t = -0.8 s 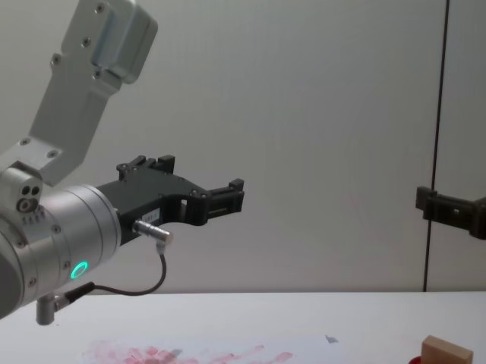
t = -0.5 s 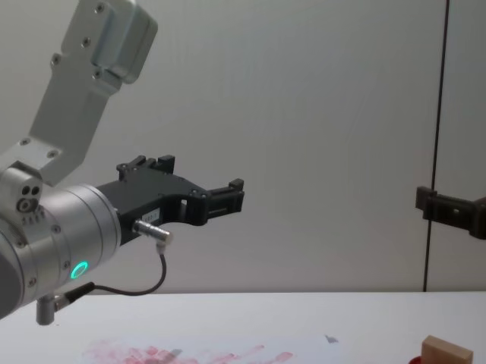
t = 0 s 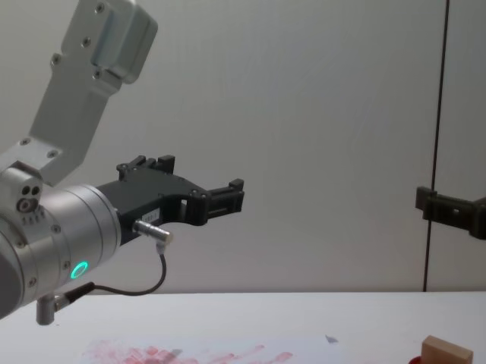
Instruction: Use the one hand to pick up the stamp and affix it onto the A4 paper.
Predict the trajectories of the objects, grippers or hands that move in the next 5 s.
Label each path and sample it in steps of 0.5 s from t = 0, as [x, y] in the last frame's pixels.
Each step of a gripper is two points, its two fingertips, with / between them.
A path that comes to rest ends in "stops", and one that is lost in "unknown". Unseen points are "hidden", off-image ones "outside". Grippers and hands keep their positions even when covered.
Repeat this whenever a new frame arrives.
wooden stamp: [446, 358] [446, 358] [446, 358] [446, 358] [446, 358] [446, 358] [446, 358] [444, 355] [436, 342] [385, 295] [324, 291]
robot's right gripper: [421, 202]/outside [421, 202]/outside [457, 212]/outside [481, 277]/outside [456, 328]/outside [434, 360]/outside outside/[468, 342] outside/[451, 353] [429, 353]/[441, 346] [377, 294]/[389, 288] [306, 291]/[318, 285]

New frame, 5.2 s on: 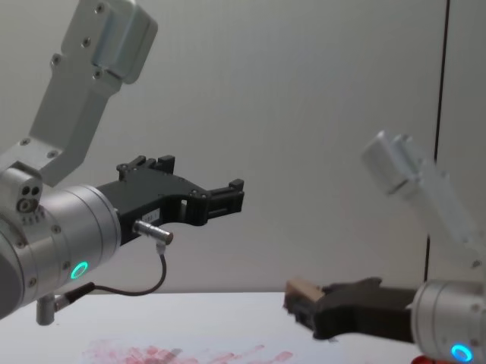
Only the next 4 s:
wooden stamp: [304, 300] [279, 343] [278, 357] [284, 362] [287, 350] [312, 327] [377, 315] [442, 303] [452, 329]
white paper with red stains: [211, 353] [211, 353] [211, 353] [217, 353] stops
robot's right gripper: [292, 309]/[304, 303] [269, 355]/[280, 347] outside outside outside [290, 301]/[302, 297] [387, 282]/[400, 278] [431, 307]/[443, 302] [442, 337]/[454, 331]

